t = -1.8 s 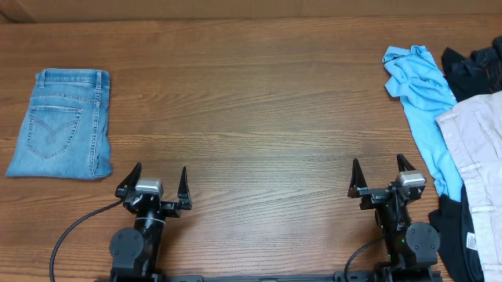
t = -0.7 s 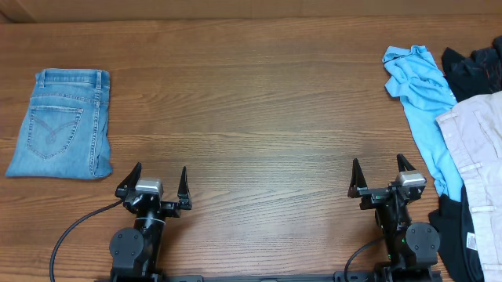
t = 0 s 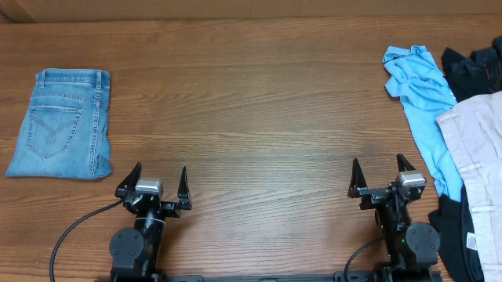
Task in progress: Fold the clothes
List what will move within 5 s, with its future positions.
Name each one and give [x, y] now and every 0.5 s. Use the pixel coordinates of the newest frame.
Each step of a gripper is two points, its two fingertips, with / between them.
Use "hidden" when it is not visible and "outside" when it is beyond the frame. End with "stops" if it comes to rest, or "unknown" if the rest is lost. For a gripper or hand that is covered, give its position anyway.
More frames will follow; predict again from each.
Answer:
beige shorts: [485, 166] [485, 166] [485, 166] [485, 166] [485, 166] [485, 166] [487, 164] [452, 144] [393, 136] [369, 138] [366, 138]
robot's left gripper: [142, 164]/[184, 168] [138, 164]/[182, 168] [135, 144]/[179, 147] [145, 134]/[187, 137] [146, 134]/[187, 137] [146, 134]/[187, 137] [146, 134]/[187, 137] [146, 134]/[188, 137] [150, 134]/[191, 138] [156, 129]/[196, 135] [208, 116]/[240, 122]
robot's right gripper: [355, 160]/[397, 155] [368, 154]/[410, 154] [378, 117]/[423, 123] [381, 93]/[422, 102] [422, 112]/[451, 128] [440, 117]/[458, 129] [454, 115]/[460, 119] [422, 69]/[426, 70] [268, 100]/[272, 98] [260, 84]/[299, 72] [326, 88]/[370, 92]

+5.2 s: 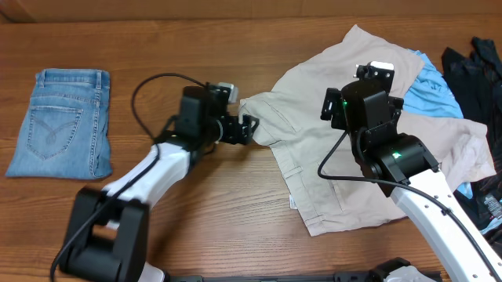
beige shorts: [366, 138] [359, 136] [253, 120] [244, 118] [244, 118] [244, 118] [244, 118] [244, 118] [235, 131] [220, 153] [203, 167]
robot's left gripper: [231, 115]/[258, 121] [243, 115]/[243, 115] [162, 117]/[194, 108] [175, 211]/[209, 193] [183, 212]/[213, 192] [190, 216]/[218, 192] [183, 217]/[209, 193] [196, 207]/[214, 187] [206, 200]/[206, 200] [182, 158]/[182, 158] [153, 150]/[153, 150]
robot's right gripper: [335, 93]/[379, 100] [336, 97]/[380, 104] [337, 99]/[381, 106] [337, 100]/[381, 107] [337, 101]/[381, 108] [338, 105]/[382, 111] [338, 107]/[382, 113] [338, 109]/[382, 115] [338, 110]/[382, 116] [334, 121]/[378, 126] [332, 122]/[375, 127]

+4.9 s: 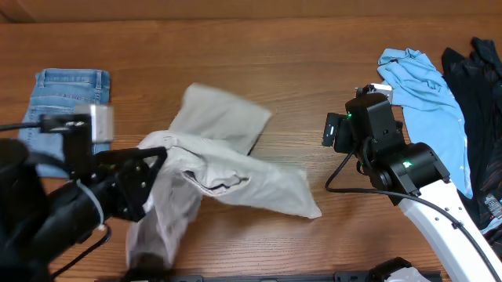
beige shorts: [208, 171] [184, 154] [178, 131] [177, 131] [177, 131] [190, 118] [207, 102] [231, 90] [253, 118] [236, 110] [239, 118]
robot's left gripper: [164, 152]/[164, 152] [132, 76]/[132, 76] [116, 43]/[116, 43] [114, 46]/[114, 46] [114, 49]/[115, 49] [114, 49]/[115, 49] [117, 50]/[117, 50] [125, 54]/[125, 54] [109, 75]/[110, 75] [131, 45]/[170, 38] [134, 121]/[173, 112]
robot's right gripper: [332, 122]/[375, 127] [331, 119]/[374, 124] [287, 152]/[319, 137] [270, 158]/[293, 138] [261, 149]/[282, 131] [259, 153]/[270, 142] [302, 108]/[302, 108] [393, 74]/[393, 74] [488, 69]/[489, 69] [340, 47]/[375, 45] [338, 96]/[375, 96]

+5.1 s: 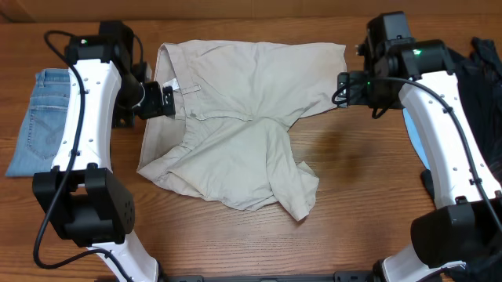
beige shorts: [239, 120] [239, 120] [239, 120] [240, 120] [241, 120] [242, 120] [242, 120] [246, 115] [267, 106] stops
robot's left gripper: [135, 127]/[174, 118] [151, 168]/[181, 161] [175, 169]/[175, 169] [176, 167]/[176, 167] [168, 138]/[168, 138] [168, 140]/[168, 139] [168, 140]/[168, 140] [168, 140]/[168, 140] [169, 142]/[169, 142] [196, 146]/[212, 142] [196, 157]/[214, 152]
robot's right gripper: [341, 100]/[378, 101] [339, 128]/[379, 134] [306, 180]/[337, 183] [294, 207]/[295, 207] [340, 124]/[348, 124] [355, 138]/[376, 142] [322, 160]/[340, 163] [342, 117]/[342, 117] [359, 87]/[381, 90] [357, 102]/[379, 107] [357, 105]/[379, 109]

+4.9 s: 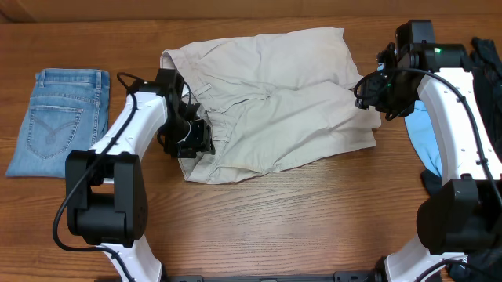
beige shorts: [267, 106] [267, 106] [258, 108] [251, 109] [249, 109] [248, 97] [259, 124] [304, 156] [340, 161] stops
robot's left gripper: [196, 156]/[214, 152] [203, 163]/[216, 159] [186, 153]/[186, 153] [164, 145]/[164, 145] [163, 147]/[163, 147] [157, 130]/[157, 130] [93, 76]/[95, 75] [83, 81]/[83, 80] [184, 98]/[208, 96] [281, 150]/[300, 165] [300, 164]/[312, 191]
robot's right gripper: [357, 104]/[379, 109] [357, 107]/[380, 111] [358, 120]/[382, 124] [335, 165]/[357, 170] [321, 179]/[330, 180] [343, 146]/[343, 146] [383, 95]/[384, 95] [428, 85]/[428, 85] [423, 81]/[423, 81] stops

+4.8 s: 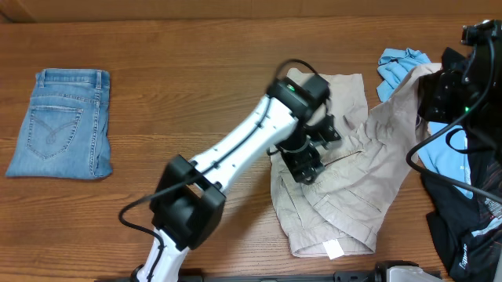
beige shorts: [340, 161] [340, 161] [338, 156] [317, 124] [266, 84] [266, 61] [268, 22] [264, 42] [258, 91] [257, 99] [256, 107]
robot's left gripper: [296, 160]/[311, 184] [301, 162]/[313, 190] [307, 183]/[308, 184] [243, 98]/[243, 99] [128, 64]/[129, 64] [154, 32]/[154, 32] outside [146, 21]/[146, 21] [171, 77]/[171, 77] [180, 107]/[180, 106] [177, 151]/[177, 151]
robot's right gripper: [425, 82]/[426, 82] [425, 81]/[426, 81] [425, 82]/[426, 82] [425, 84]/[426, 85] [444, 79]/[445, 79] [419, 35]/[420, 35] outside [422, 35]/[423, 35] [382, 94]/[382, 94] [384, 112]/[384, 112] [375, 154]/[375, 154]

